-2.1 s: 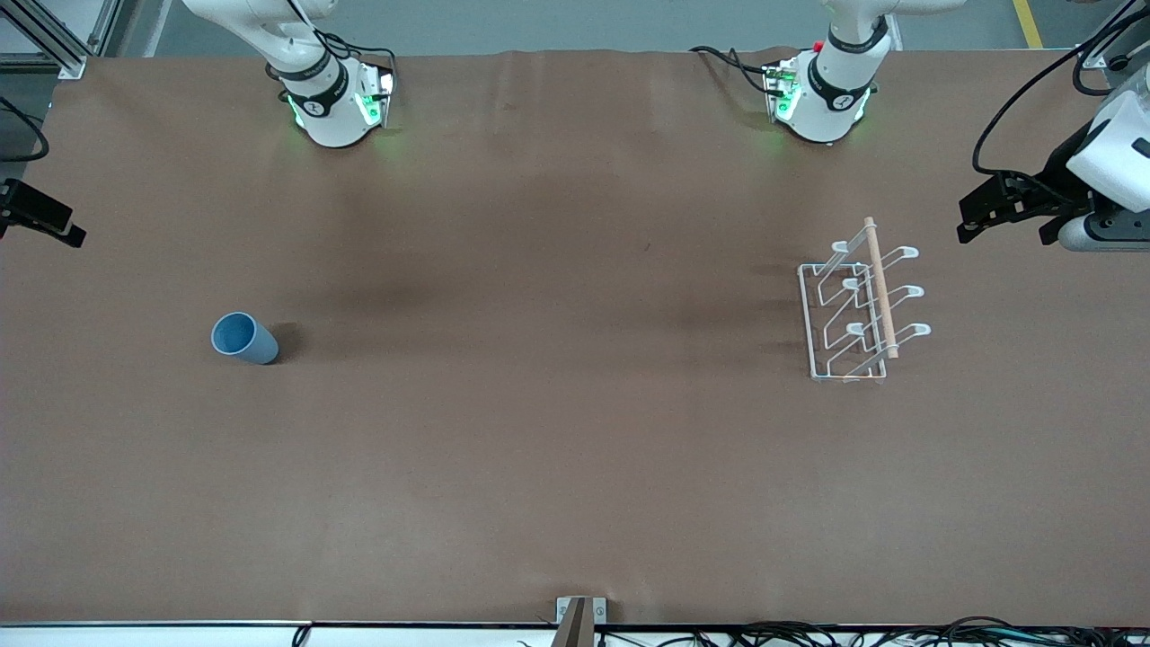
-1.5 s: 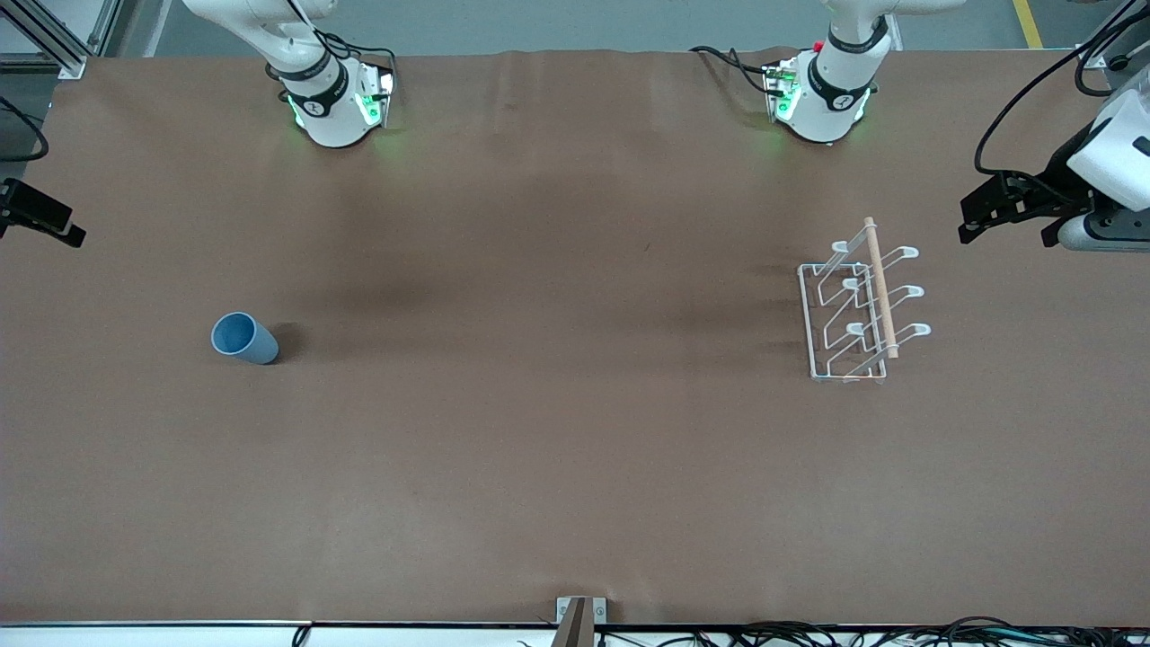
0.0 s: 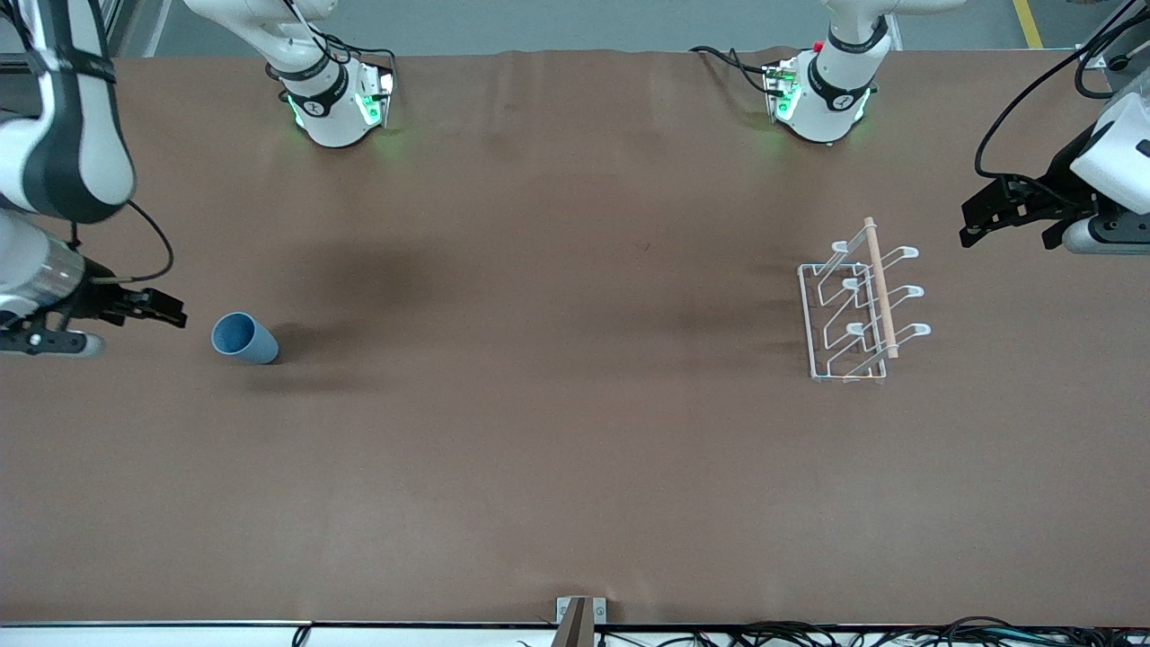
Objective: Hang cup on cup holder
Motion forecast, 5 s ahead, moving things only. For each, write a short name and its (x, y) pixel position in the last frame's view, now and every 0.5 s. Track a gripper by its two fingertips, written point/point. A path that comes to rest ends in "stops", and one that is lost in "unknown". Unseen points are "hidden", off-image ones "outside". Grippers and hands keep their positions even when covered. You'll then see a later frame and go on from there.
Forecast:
blue plastic cup: (246, 338) (246, 338) (246, 338) (246, 340) (241, 341) (252, 345) (364, 325) (453, 292) (525, 251) (547, 239) (547, 239)
robot's left gripper: (966, 241)/(1042, 242) (965, 242)/(1041, 244) (962, 245)/(1038, 246) (961, 247)/(1036, 248) (959, 249)/(1033, 251) (958, 249)/(1033, 251) (956, 249)/(1031, 251) (959, 248)/(1035, 254) (915, 224)/(982, 263) (784, 167)/(819, 234) (626, 141)/(635, 205)
robot's right gripper: (123, 319)/(179, 321) (162, 345)/(212, 343) (185, 345)/(231, 342) (216, 345)/(226, 344) (215, 343)/(218, 343) (230, 346)/(233, 346) (339, 335)/(340, 334) (450, 285)/(451, 285) (524, 248)/(524, 248) (537, 239)/(538, 239) (538, 239)/(538, 238)

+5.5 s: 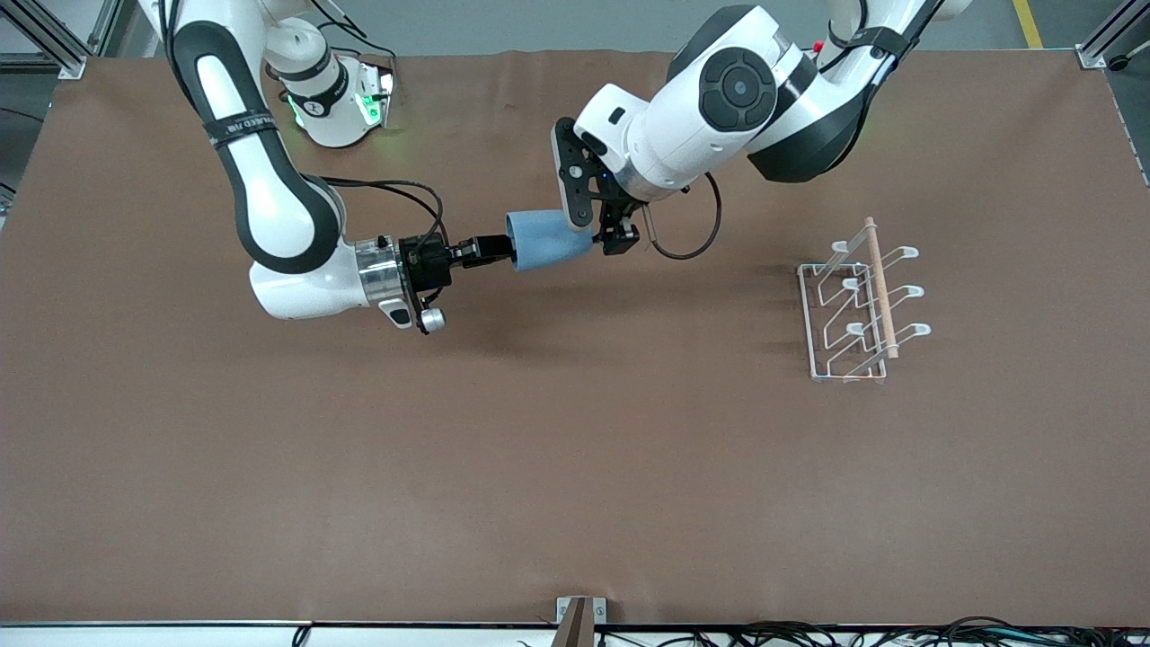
blue plastic cup: (548, 239) (548, 239) (548, 239) (548, 238) (546, 235) (565, 234) (623, 237) (719, 246) (816, 275) (855, 299) (864, 313)
robot's left gripper: (584, 178)/(595, 238) (582, 192)/(594, 252) (561, 211)/(572, 269) (549, 205)/(559, 262) (549, 217)/(557, 260) (558, 214)/(567, 257) (630, 216)/(644, 256) (739, 220)/(748, 259) (843, 253)/(851, 295) (885, 282)/(887, 324) (897, 296)/(896, 337)
robot's right gripper: (536, 241)/(537, 240) (537, 240)/(538, 240) (537, 240)/(538, 239) (536, 238)/(536, 238) (536, 236)/(536, 236) (529, 243)/(534, 239) (458, 278)/(469, 280) (312, 317)/(339, 321) (176, 336)/(226, 343) (84, 296)/(146, 303) (9, 259)/(80, 270)

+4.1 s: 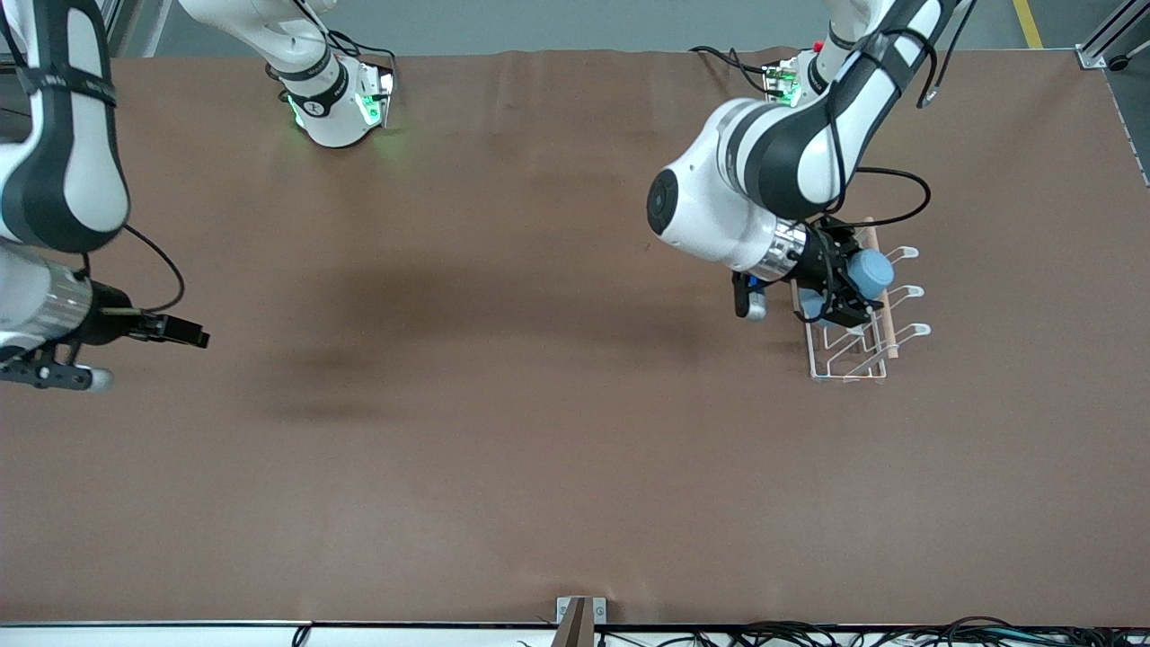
blue plastic cup: (850, 288) (857, 304) (865, 317) (855, 327) (844, 337) (836, 341) stops
robot's left gripper: (871, 263)/(879, 306) (886, 287)/(886, 328) (898, 298)/(896, 339) (892, 310)/(889, 350) (887, 307)/(889, 358) (887, 312)/(906, 361) (885, 301)/(951, 322) (884, 280)/(958, 284) (914, 237)/(991, 236) (951, 207)/(1032, 204) (977, 201)/(1058, 195)
robot's right gripper: (150, 334)/(203, 340) (55, 284)/(121, 292) outside/(61, 262) outside/(40, 251) outside/(44, 250) outside/(47, 251) stops

